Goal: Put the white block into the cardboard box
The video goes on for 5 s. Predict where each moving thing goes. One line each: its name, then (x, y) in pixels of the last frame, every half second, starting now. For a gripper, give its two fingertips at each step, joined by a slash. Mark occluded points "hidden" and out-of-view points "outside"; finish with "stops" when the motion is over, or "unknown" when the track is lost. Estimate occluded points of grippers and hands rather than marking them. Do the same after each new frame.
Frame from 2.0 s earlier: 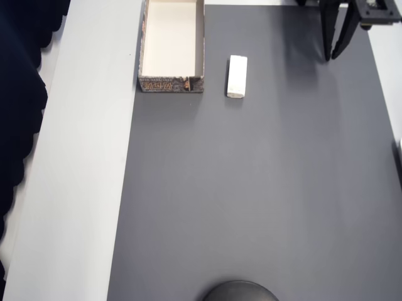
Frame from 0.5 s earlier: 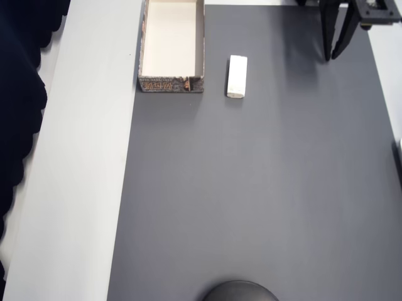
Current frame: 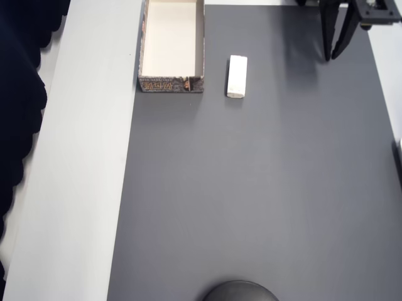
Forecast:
black robot gripper: (327, 60)/(334, 58) (327, 60)/(334, 58) (320, 54)/(326, 52) (303, 37)/(310, 37) (284, 19)/(292, 20) (258, 39)/(272, 39) (238, 58)/(259, 58) (233, 60)/(256, 61) (231, 59)/(256, 61) (230, 59)/(255, 61) (227, 60)/(253, 63)

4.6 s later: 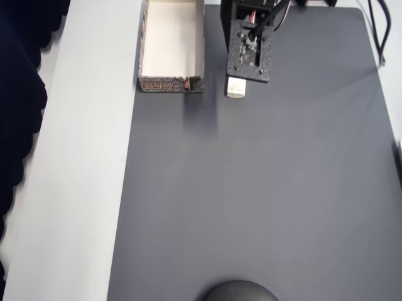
white block: (237, 77) (237, 77) (237, 77) hidden hidden hidden hidden hidden hidden hidden (194, 17)
black robot gripper: (229, 59)/(255, 61) (226, 61)/(253, 63) (224, 62)/(250, 65) (224, 68)/(250, 70) (224, 73)/(251, 75) (226, 75)/(251, 77) (226, 75)/(247, 77) (227, 75)/(247, 76) (228, 75)/(246, 76) (212, 48)/(231, 50) (185, 13)/(204, 19)

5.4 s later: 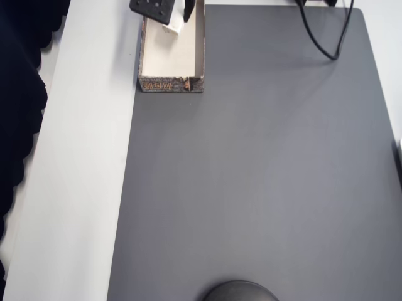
white block: (177, 14) (174, 21) (172, 34) (173, 42) hidden hidden hidden (177, 46) stops
black robot gripper: (168, 14)/(186, 21) (165, 20)/(184, 22) (164, 33)/(183, 34) (165, 43)/(183, 42) (166, 48)/(185, 47) (165, 48)/(187, 48) (164, 48)/(192, 49) (160, 44)/(192, 46) (156, 23)/(193, 28) (192, 4)/(229, 6) (261, 14)/(285, 6)

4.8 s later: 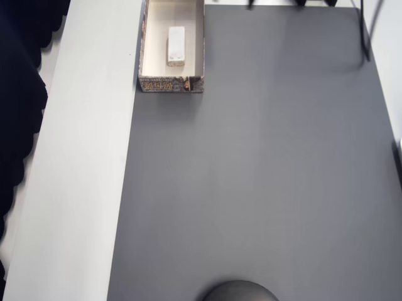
black robot gripper: (250, 8)/(276, 0) (277, 22)/(297, 16) (305, 35)/(318, 31) (332, 48)/(339, 47) (331, 54)/(337, 53) (329, 60)/(335, 59) (327, 65)/(334, 63) (325, 61)/(331, 59) (325, 61)/(332, 59) (328, 61)/(335, 59) (331, 61)/(337, 58)

